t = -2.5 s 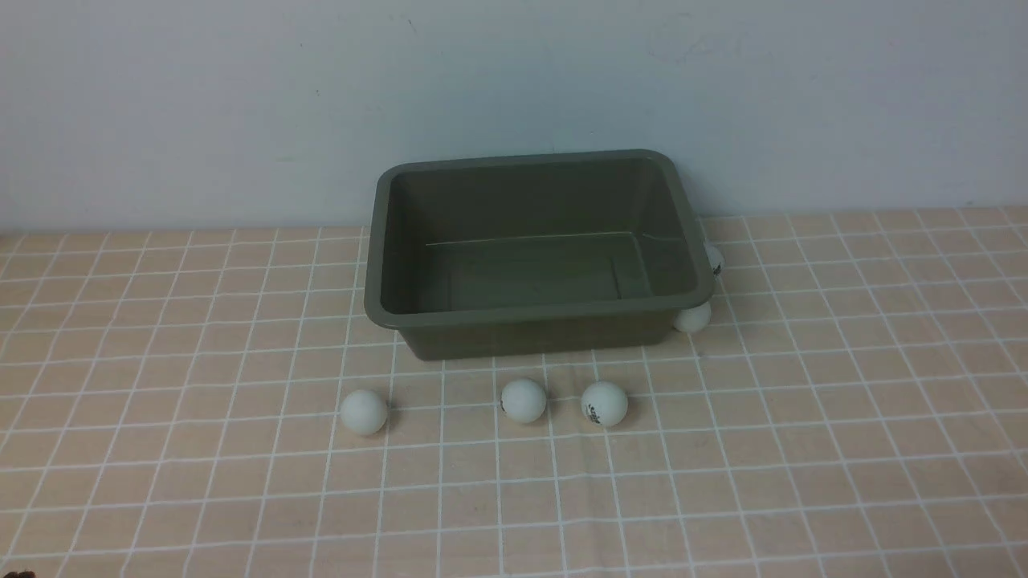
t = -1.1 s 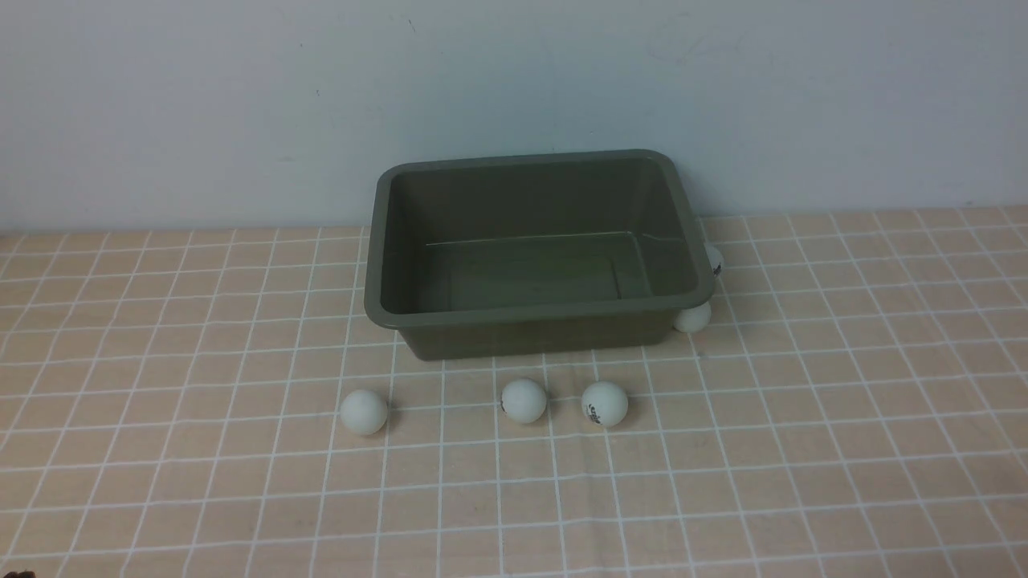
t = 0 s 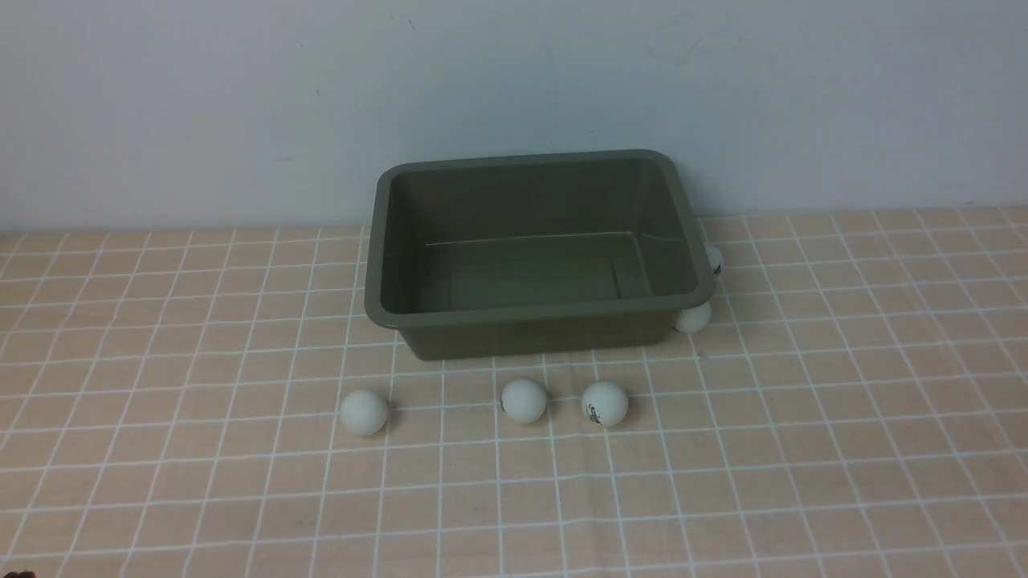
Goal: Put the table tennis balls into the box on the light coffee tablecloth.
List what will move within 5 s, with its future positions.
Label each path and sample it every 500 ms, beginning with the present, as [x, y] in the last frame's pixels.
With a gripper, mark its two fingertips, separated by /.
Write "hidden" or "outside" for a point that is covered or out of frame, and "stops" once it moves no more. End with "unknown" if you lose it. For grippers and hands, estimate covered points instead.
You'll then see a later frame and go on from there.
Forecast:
white table tennis ball: [363, 413] [363, 413] [363, 413] [363, 413] [363, 413] [363, 413] [363, 413] [363, 413] [363, 413] [385, 355] [408, 297]
robot's left gripper: outside [46, 572]/[48, 572] [14, 505]/[15, 504] [117, 478]/[119, 478] [148, 306]/[189, 316] [207, 363]/[245, 371] [235, 321]/[268, 329] [280, 342]/[323, 360] [342, 368]/[383, 386] [343, 391]/[382, 409] [354, 377]/[389, 391]

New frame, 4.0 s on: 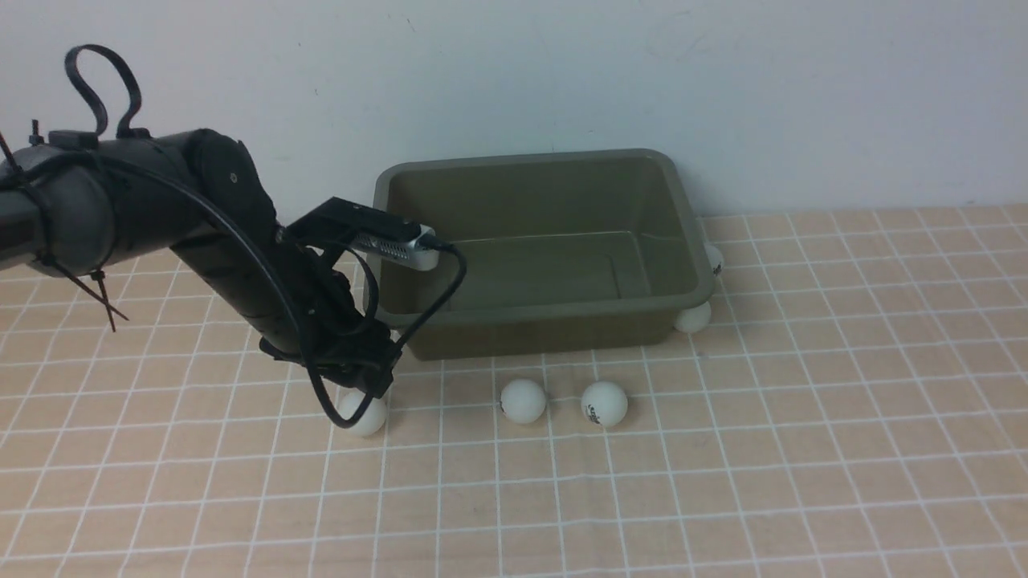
white table tennis ball: [363, 413] [385, 355] [408, 297] [428, 258] [440, 294] [433, 275] [440, 273] [440, 295] [439, 308] [441, 304] [442, 295]
robot's left gripper: [342, 368]/[383, 386] [343, 391]/[382, 409] [354, 377]/[389, 391] [417, 227]/[448, 244] [399, 160]/[445, 173] [422, 34]/[422, 34] outside outside [130, 166]/[130, 166] [171, 339]/[171, 339] [192, 361]/[195, 362]
robot's right gripper: outside outside outside outside outside outside [969, 261]/[1020, 239] [978, 237]/outside [979, 232]/outside [894, 188]/[932, 161] [816, 187]/[832, 173]

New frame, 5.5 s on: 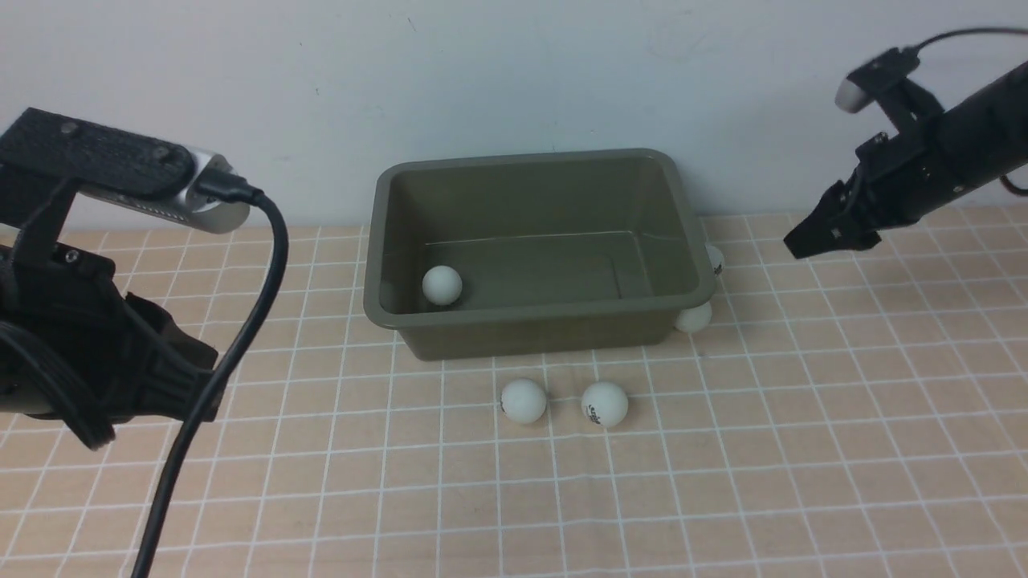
white table tennis ball: [705, 260] [705, 260] [705, 260] [704, 260] [688, 246] [652, 212] [616, 177] [583, 252] [570, 276] [572, 273] [576, 269]
robot's left gripper: [202, 364]/[206, 366] [203, 365]/[206, 366] [200, 374]/[204, 375] [200, 374]/[204, 375] [200, 373]/[203, 375] [207, 377]/[211, 378] [212, 390]/[215, 391] [210, 397]/[214, 399] [210, 399]/[214, 400] [222, 400]/[225, 401] [232, 400]/[235, 402]
robot's right gripper: [794, 245]/[813, 230] [737, 219]/[758, 204] [728, 242]/[744, 222] [697, 256]/[715, 237] [687, 277]/[705, 259] [736, 238]/[755, 222] [633, 163]/[654, 152] [564, 217]/[589, 198] outside outside outside

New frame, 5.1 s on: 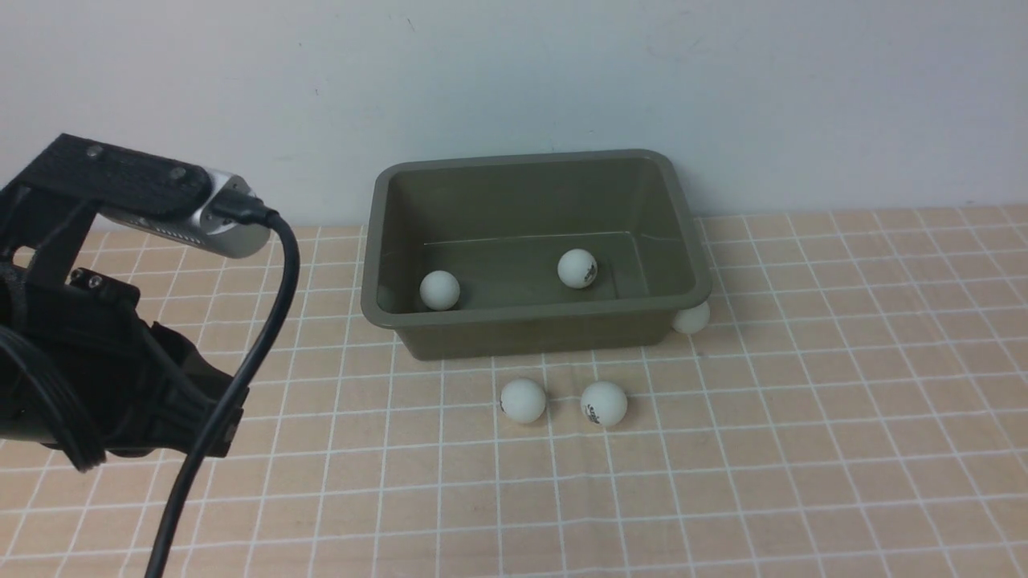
white table tennis ball: [691, 313] [691, 313] [691, 313] [691, 313] [691, 313] [691, 313] [691, 313] [691, 314] [691, 315] [694, 311] [722, 275]
robot's left gripper: [232, 400]/[236, 402] [236, 401]/[239, 403] [237, 414]/[240, 416] [237, 414]/[240, 416] [238, 413]/[241, 415] [253, 414]/[256, 416] [254, 412]/[257, 414] [257, 397]/[260, 398] stops
robot's right gripper: outside outside outside [919, 41]/[919, 41] [873, 264]/[873, 264] [796, 273]/[796, 273] [777, 277]/[779, 276] [718, 322]/[730, 291] [715, 316]/[724, 280] [697, 329]/[706, 297] [672, 317]/[684, 288]

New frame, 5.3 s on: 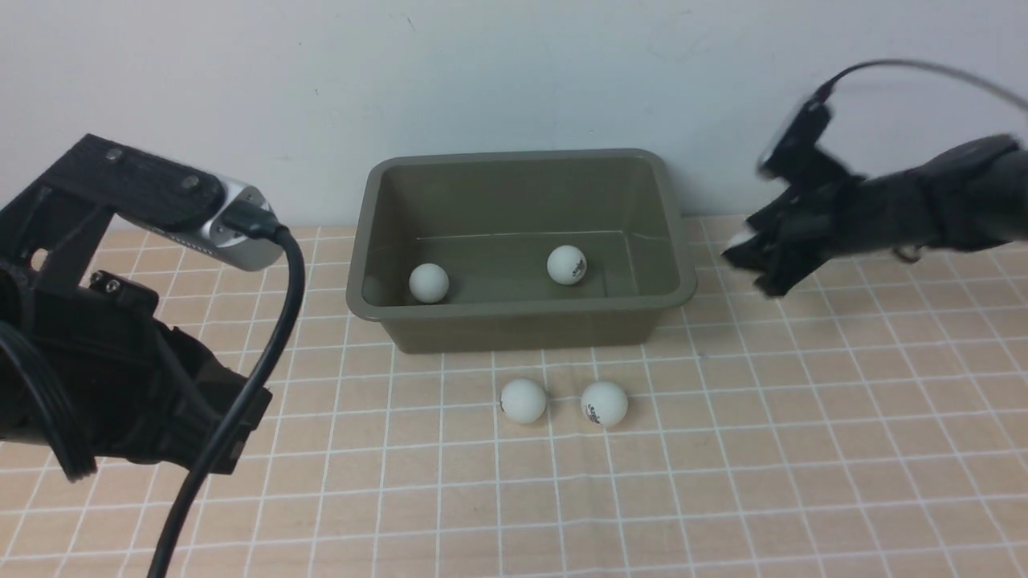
white table tennis ball: [740, 250] [665, 221] [621, 281] [623, 285] [611, 259] [616, 250] [616, 260] stops
white table tennis ball: [524, 401] [524, 401] [524, 401] [524, 401] [524, 401] [524, 401] [524, 401] [524, 401] [524, 401] hidden [601, 321]
robot's left gripper: [255, 405]/[259, 407] [257, 398]/[260, 400] [257, 394]/[261, 396] [318, 388]/[322, 390] [444, 363]/[461, 371] [454, 374]/[491, 396] [503, 353]/[542, 369] [493, 388]/[530, 403] [499, 373]/[534, 390] [516, 390]/[549, 406] [579, 315]/[612, 334]
robot's right gripper: [724, 264]/[742, 237] [666, 219]/[679, 189] [614, 218]/[639, 187] [689, 11]/outside [781, 129]/[795, 120] [868, 162]/[868, 162] [883, 164]/[883, 164] [893, 166]/[893, 166] [890, 166]/[890, 165] [890, 166]/[890, 166] [903, 167]/[903, 167]

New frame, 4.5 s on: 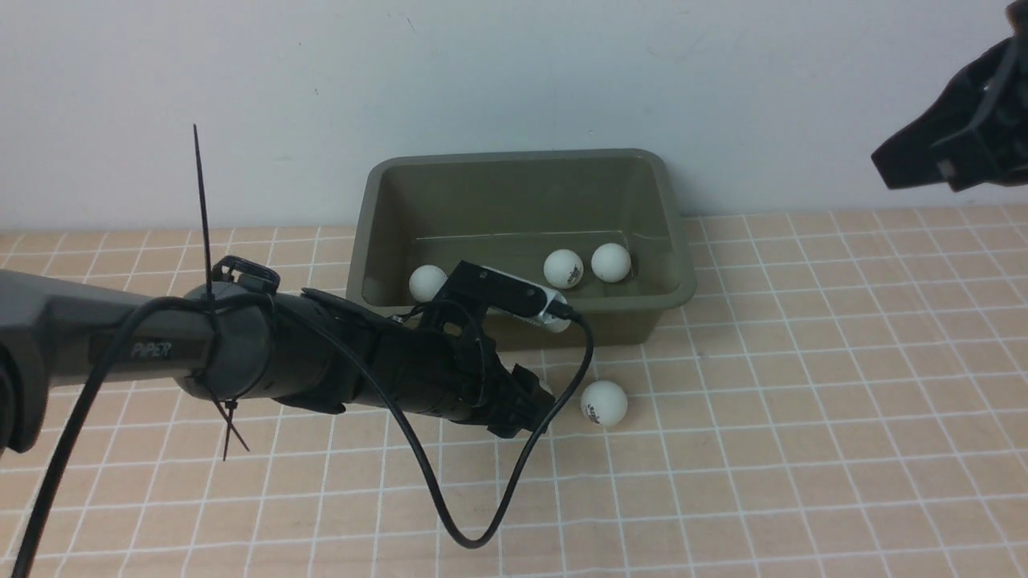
white table tennis ball: hidden [601, 321] [482, 225] [485, 276] [501, 249] [524, 252] [532, 268] stops
white table tennis ball: [604, 403] [604, 403] [604, 403] [604, 403] [604, 403] [604, 403] [604, 403] [604, 403] [604, 403] [647, 339] [579, 260]
robot's left gripper: [516, 390]/[549, 406] [579, 315]/[612, 334] [465, 215]/[499, 234] [476, 122]/[520, 140] [289, 324]/[290, 325] [95, 302]/[95, 302] [95, 302]/[95, 302] [97, 302]/[97, 302] [105, 304]/[105, 304] [105, 304]/[105, 304] [115, 306]/[115, 306]
robot's right gripper: [890, 166]/[890, 166] [903, 167]/[903, 167] [887, 166]/[887, 165] [886, 165]/[887, 164] [796, 155]/[797, 154] [625, 302]/[627, 301] [632, 372]/[641, 371] [586, 382]/[636, 370] [580, 401]/[629, 387] [619, 402]/[656, 384] [542, 247]/[573, 221]

